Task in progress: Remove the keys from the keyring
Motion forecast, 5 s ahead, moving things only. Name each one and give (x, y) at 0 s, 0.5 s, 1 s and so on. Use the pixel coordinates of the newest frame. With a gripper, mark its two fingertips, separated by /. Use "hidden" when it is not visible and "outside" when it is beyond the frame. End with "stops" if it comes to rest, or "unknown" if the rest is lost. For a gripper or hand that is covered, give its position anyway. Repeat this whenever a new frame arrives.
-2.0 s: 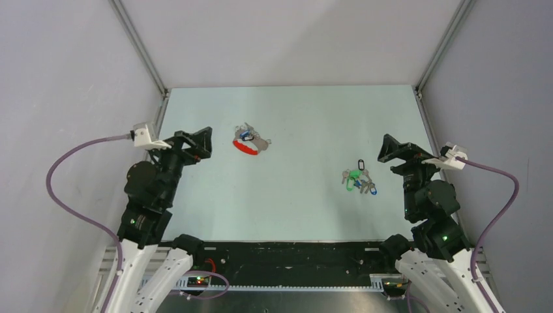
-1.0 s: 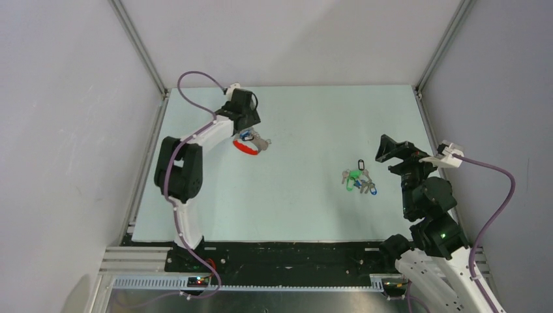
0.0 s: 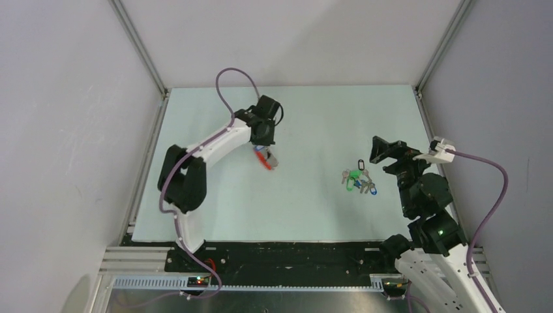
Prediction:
metal keyring holder with red handle: (265, 156) (289, 152) (295, 161) (298, 181) (284, 187) (281, 189) (282, 194) (288, 184) (293, 177) (295, 151) (301, 133)
key with black tag: hidden hidden hidden hidden hidden hidden hidden hidden (278, 179) (283, 145) (284, 124)
robot's left gripper: (265, 144)/(265, 144) (283, 142)/(283, 142) (292, 147)/(292, 147) (300, 172)/(300, 172) (282, 186)/(282, 186) (279, 194)/(279, 194) (278, 197)/(278, 197) (280, 195)/(278, 200) (262, 148)/(276, 177) (232, 134)/(257, 153) (225, 132)/(252, 149)
robot's right gripper: (375, 136)/(400, 144) (341, 153)/(365, 149) (310, 174)/(325, 157) (316, 167)/(334, 149) (324, 164)/(341, 148) (299, 196)/(302, 167) (288, 193)/(283, 163) (282, 188)/(281, 183) (290, 175)/(289, 170) (298, 135)/(300, 131) (300, 126)/(302, 121)

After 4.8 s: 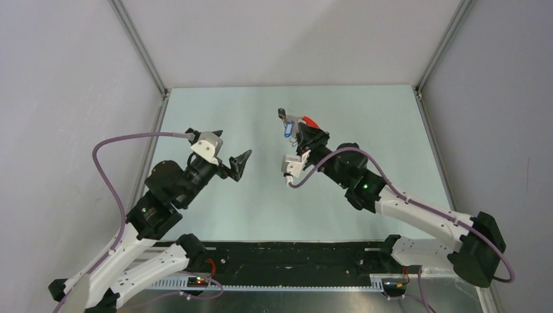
metal keyring holder with red handle: (301, 129) (300, 142) (297, 155) (294, 150) (293, 144) (293, 143) (293, 143) (294, 143) (289, 151) (266, 170) (268, 165)
key with black tag: (282, 114) (290, 145) (286, 170) (282, 158) (282, 149) (281, 150) (282, 151) (281, 150) (269, 148) hidden hidden
robot's left gripper: (224, 131)/(251, 149) (231, 133)/(257, 152) (238, 136)/(261, 157) (255, 142)/(274, 164) (269, 149)/(284, 165) (276, 148)/(286, 161) (283, 151)/(288, 158) (285, 153)/(285, 153) (274, 149)/(274, 149) (260, 159)/(260, 159) (263, 150)/(263, 150)
robot's right gripper: (296, 128)/(297, 124) (304, 141)/(306, 136) (300, 154)/(301, 148) (295, 150)/(297, 145) (293, 143)/(295, 138) (294, 143)/(295, 138) (294, 142)/(296, 137) (294, 142)/(296, 137) (300, 141)/(308, 125) (304, 167)/(315, 146) (304, 163)/(309, 152)

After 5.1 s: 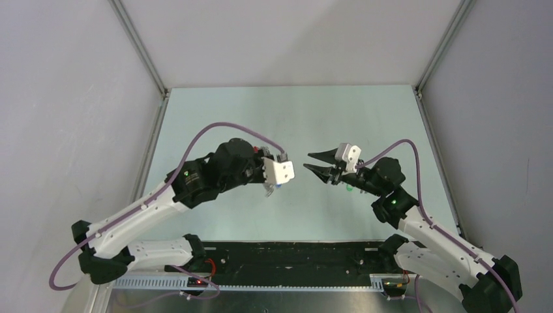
metal keyring holder with red handle: (270, 163) (274, 174) (290, 182) (283, 182) (280, 181) (282, 185) (284, 184) (283, 184) (289, 182) stops
robot's left gripper: (265, 159)/(265, 159) (275, 171)/(275, 171) (278, 168)/(278, 168) (278, 169)/(278, 169) stops
robot's right gripper: (304, 163)/(308, 154) (299, 168)/(301, 163) (296, 180)/(296, 177) (292, 183)/(292, 177) (286, 176)/(286, 170) (287, 177)/(288, 170) (283, 179)/(283, 173) (286, 177)/(286, 177) (291, 176)/(291, 176) stops

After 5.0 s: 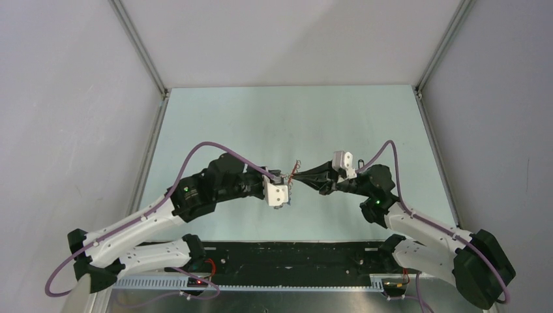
metal keyring holder with red handle: (291, 182) (284, 186) (282, 186) (285, 186) (289, 184) (287, 182) (289, 190) (287, 188) stops
robot's right gripper: (293, 174)/(293, 174) (286, 180)/(286, 180) (282, 178)/(282, 178) (287, 169)/(287, 169) (294, 165)/(294, 165) (298, 164)/(301, 157) (294, 184)/(295, 174) (287, 186)/(288, 179) (286, 183)/(286, 175) (283, 180)/(283, 180) (285, 180)/(285, 180)

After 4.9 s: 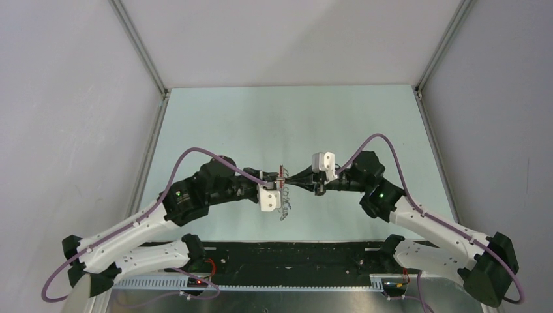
robot's right gripper: (285, 180)/(285, 180) (290, 175)/(290, 175) (294, 172)/(294, 172) (297, 180)/(299, 169) (291, 187)/(291, 179) (287, 186)/(287, 178) (281, 186)/(282, 180) (285, 183)/(285, 183) (295, 172)/(295, 172) (298, 180)/(301, 164) (290, 188)/(291, 174)

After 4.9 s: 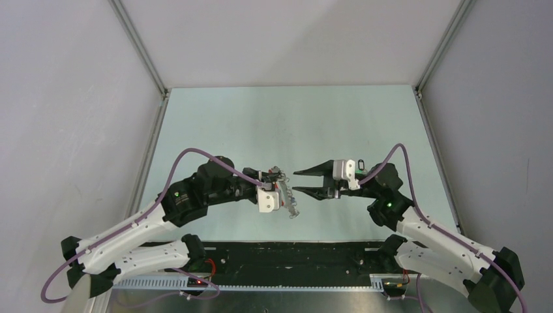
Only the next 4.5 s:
metal keyring holder with red handle: (285, 191) (283, 189) (282, 190) (288, 179) (323, 158) (394, 139) (413, 149) (405, 149) (407, 165) (408, 168)
robot's left gripper: (279, 176)/(279, 176) (279, 176)/(279, 176) (279, 178)/(279, 178) (279, 177)/(279, 177) (283, 176)/(283, 176) (337, 181)/(337, 181) (348, 177)/(359, 184) (306, 151)/(324, 163) (248, 143)/(272, 149) (178, 126)/(210, 125)
robot's right gripper: (292, 186)/(293, 173) (284, 187)/(284, 177) (286, 181)/(286, 181) (300, 164)/(300, 164) (325, 155)/(325, 155) (420, 130)/(420, 130) (438, 144)/(438, 144) (418, 138)/(418, 138) (423, 120)/(442, 140) (443, 111)/(467, 128)

